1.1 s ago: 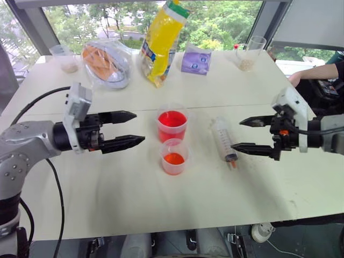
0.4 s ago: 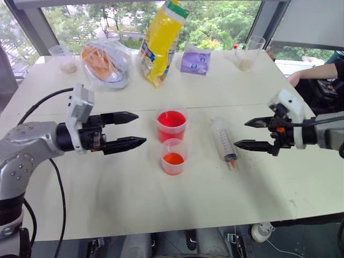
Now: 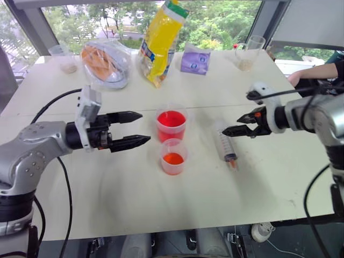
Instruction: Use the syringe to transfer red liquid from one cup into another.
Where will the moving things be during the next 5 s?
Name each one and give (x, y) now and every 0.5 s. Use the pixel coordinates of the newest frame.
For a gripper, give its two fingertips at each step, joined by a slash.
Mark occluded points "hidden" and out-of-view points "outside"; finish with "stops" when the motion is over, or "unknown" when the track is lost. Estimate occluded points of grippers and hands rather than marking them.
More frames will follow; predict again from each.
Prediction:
clear plastic syringe: (225, 141) (225, 141) (228, 130) (202, 92) (171, 75) (166, 98) (164, 101) (164, 101) (167, 95) (168, 90) (169, 84)
left gripper: (143, 116)/(151, 138) (146, 116)/(155, 137) (143, 113)/(152, 135) (138, 101)/(148, 122) (142, 83)/(152, 105) (154, 66)/(167, 87) (161, 64)/(170, 76) (164, 70)/(169, 75) (169, 62)/(173, 66) (158, 60)/(164, 68) (145, 58)/(154, 72)
right gripper: (236, 121)/(221, 132) (225, 133)/(212, 140) (223, 118)/(213, 123) (201, 79)/(188, 85) (173, 59)/(159, 67) (169, 84)/(156, 95) (167, 88)/(153, 97) (166, 89)/(152, 98) (170, 85)/(155, 94) (171, 81)/(156, 90) (172, 76)/(157, 85)

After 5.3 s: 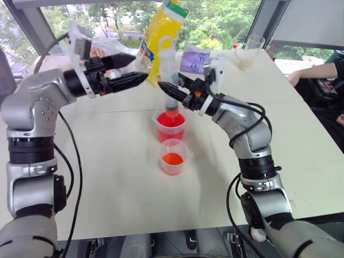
clear plastic syringe: (169, 80) (176, 100) (171, 117) (170, 120) (169, 119) (168, 120) (169, 121) (175, 109) (190, 80) (219, 109) (230, 134)
left gripper: (137, 57)/(148, 75) (137, 53)/(147, 69) (154, 59)/(156, 79) (167, 73)/(169, 90) (170, 80)/(172, 87) (169, 83)/(170, 88) (168, 85)/(169, 89) (160, 83)/(163, 96) (143, 83)/(148, 102) (144, 97)/(151, 119) (148, 108)/(155, 131)
right gripper: (173, 73)/(157, 82) (177, 92)/(164, 103) (173, 109)/(159, 122) (171, 110)/(158, 124) (171, 110)/(157, 124) (170, 107)/(156, 122) (169, 106)/(154, 120) (175, 95)/(161, 106) (191, 69)/(178, 74) (218, 94)/(207, 101) (232, 118)/(217, 126)

